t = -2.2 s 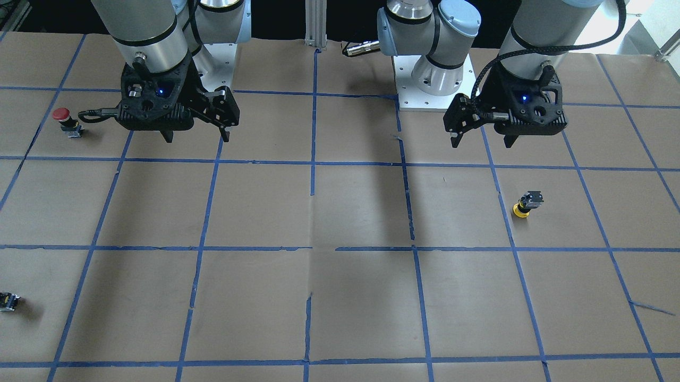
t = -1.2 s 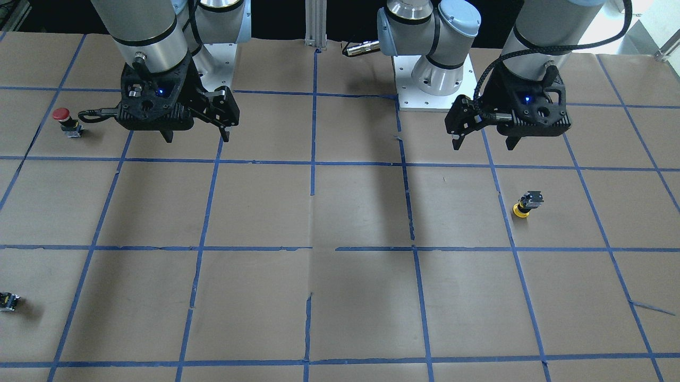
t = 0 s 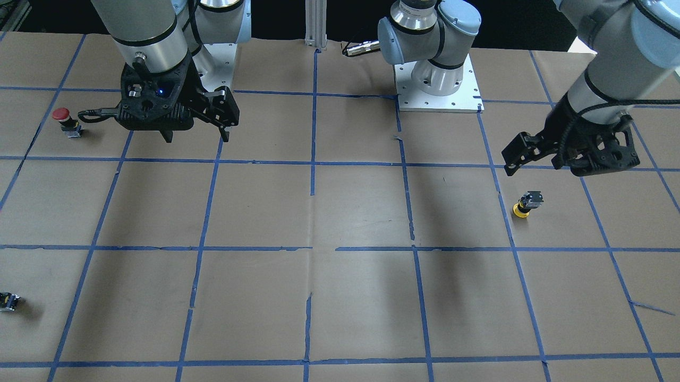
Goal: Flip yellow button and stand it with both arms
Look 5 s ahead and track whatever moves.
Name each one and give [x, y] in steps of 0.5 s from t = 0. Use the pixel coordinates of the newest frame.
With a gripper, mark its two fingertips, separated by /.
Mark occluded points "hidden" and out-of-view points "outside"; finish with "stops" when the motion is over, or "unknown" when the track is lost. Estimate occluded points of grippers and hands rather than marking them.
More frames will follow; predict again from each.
yellow push button: [527, 204] [527, 204] [527, 204] [527, 204] [527, 204] [527, 203] [526, 200] [525, 197] [512, 197] [467, 199] [404, 186]
robot's left gripper: [552, 165]/[509, 172] [571, 176]/[532, 183] [561, 183]/[526, 187] [551, 193]/[517, 197] [548, 195]/[519, 196] [543, 197]/[520, 197] [542, 196]/[523, 196] [540, 193]/[526, 193] [531, 186]/[518, 186] [474, 193]/[465, 193] [375, 181]/[372, 182]
robot's right gripper: [225, 139]/[174, 139] [226, 139]/[174, 139] [226, 139]/[175, 139] [226, 139]/[175, 139] [226, 139]/[175, 139] [226, 139]/[174, 139] [225, 139]/[174, 139] [225, 139]/[173, 139] [220, 138]/[167, 138] [208, 131]/[152, 130] [206, 117]/[149, 117]

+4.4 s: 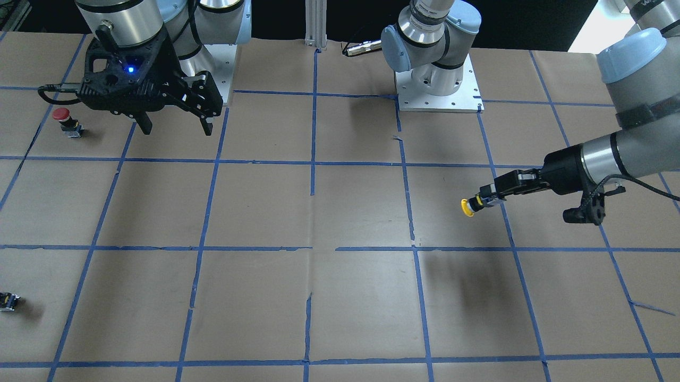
yellow push button: [480, 202] [417, 189] [354, 176] [292, 164] [271, 149] [252, 135] [252, 133] [253, 132] [253, 130] [253, 129] [243, 133]
robot's left gripper: [492, 193]/[482, 192] [394, 186]/[390, 187] [317, 161]/[316, 162] [298, 152]/[300, 154] [274, 135]/[278, 137] [260, 126]/[263, 128] [259, 125]/[262, 127] [259, 125]/[262, 126] [260, 125]/[263, 127] [262, 123]/[267, 127] [276, 117]/[285, 122]
robot's right gripper: [208, 133]/[153, 132] [203, 121]/[145, 120] [236, 102]/[187, 114] [211, 95]/[178, 112] [199, 114]/[193, 122] [215, 151]/[223, 145] [228, 148]/[235, 144] [240, 143]/[243, 142] [244, 141]/[246, 140] [244, 140]/[245, 140] [234, 145]/[234, 144]

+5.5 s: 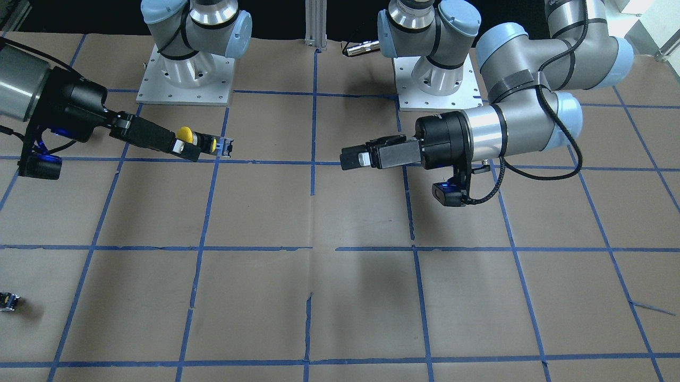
yellow push button: [205, 142] [118, 155] [62, 172] [43, 186] [41, 193] [40, 199] stops
robot's left gripper: [339, 153]/[338, 159] [405, 208]/[390, 222] [469, 207]/[434, 217] [486, 179]/[441, 181] [491, 165]/[443, 165] [500, 163]/[451, 162] [500, 159]/[452, 159] [501, 161]/[453, 161] [504, 161]/[455, 162] [500, 161]/[452, 161] [501, 152]/[452, 152]
robot's right gripper: [201, 155]/[194, 153] [128, 164]/[112, 164] [62, 180]/[46, 177] [40, 196]/[25, 192] [42, 199]/[28, 197] [44, 205]/[30, 204] [49, 204]/[20, 203] [50, 194]/[11, 192] [103, 162]/[55, 156] [207, 121]/[152, 118] [235, 117]/[181, 115]

